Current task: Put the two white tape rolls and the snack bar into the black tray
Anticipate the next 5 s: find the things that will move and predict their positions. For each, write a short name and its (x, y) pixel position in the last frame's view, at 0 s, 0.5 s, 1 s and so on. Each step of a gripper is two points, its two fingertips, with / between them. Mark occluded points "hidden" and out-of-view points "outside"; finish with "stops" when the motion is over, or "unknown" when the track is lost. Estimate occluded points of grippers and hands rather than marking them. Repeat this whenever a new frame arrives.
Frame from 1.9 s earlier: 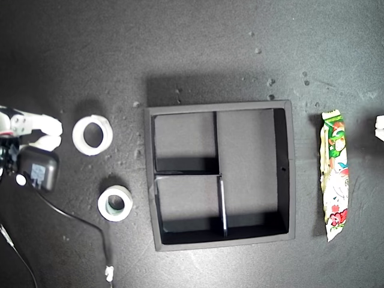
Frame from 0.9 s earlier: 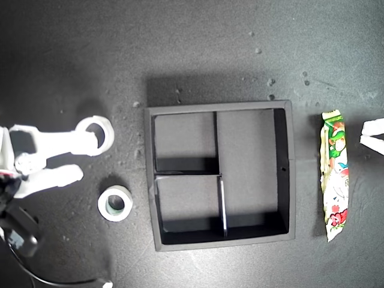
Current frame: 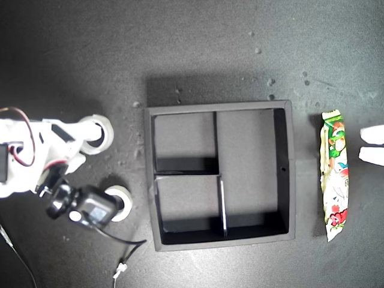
thin white tape roll: (94, 134) (104, 135) (133, 140) (170, 148) (180, 155) (190, 161) (187, 158) (180, 154) (176, 154) stops
colorful wrapped snack bar: (335, 174) (335, 174) (337, 176) (333, 174) (313, 163) (293, 152) (292, 151) (288, 154) (257, 156) (235, 161) (235, 161)
robot's left gripper: (85, 154)/(93, 140) (99, 148)/(100, 146) (126, 157)/(127, 155) (160, 164)/(161, 162) (167, 163)/(168, 162) (178, 174)/(180, 173) (168, 172)/(169, 171) (165, 171)/(171, 165) (158, 186)/(168, 173) (93, 223)/(110, 201) (95, 229)/(108, 211)
robot's right gripper: (357, 159)/(358, 144) (356, 186)/(340, 180) (350, 182)/(332, 175) (341, 176)/(339, 175) (343, 172)/(342, 171) (285, 149)/(284, 147) (280, 155)/(280, 153) (276, 147)/(275, 146) (244, 157)/(242, 157) (259, 160)/(237, 160) (301, 129)/(300, 129)

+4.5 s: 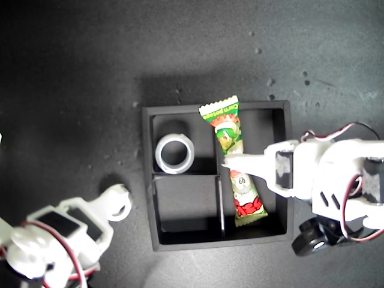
thick white tape roll: (115, 203) (115, 203) (116, 204) (112, 197) (109, 192) (109, 191) (106, 191) (101, 195) (160, 213) (193, 204) (191, 199)
robot's left gripper: (93, 223)/(110, 201) (95, 229)/(108, 211) (103, 236)/(113, 221) (104, 228)/(113, 212) (100, 229)/(110, 213) (96, 227)/(106, 210) (95, 214)/(104, 198) (98, 208)/(99, 206) (158, 231)/(160, 229) (170, 245)/(187, 229) (100, 202)/(100, 200)
robot's right gripper: (259, 160)/(237, 160) (301, 129)/(300, 129) (360, 124)/(360, 124) outside (382, 153)/(382, 153) (379, 153)/(379, 153) (373, 162)/(373, 162) (362, 157)/(362, 157) (356, 147)/(356, 147) (356, 149)/(356, 149) (356, 150)/(356, 150)

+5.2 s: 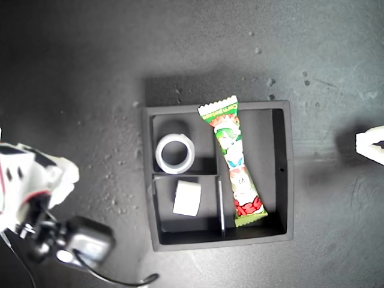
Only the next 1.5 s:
robot's left gripper: (71, 180)/(71, 179) (56, 156)/(56, 155) (55, 151)/(55, 150) (55, 149)/(55, 149)
robot's right gripper: (357, 147)/(357, 147) (361, 143)/(361, 143) (369, 142)/(369, 142) outside

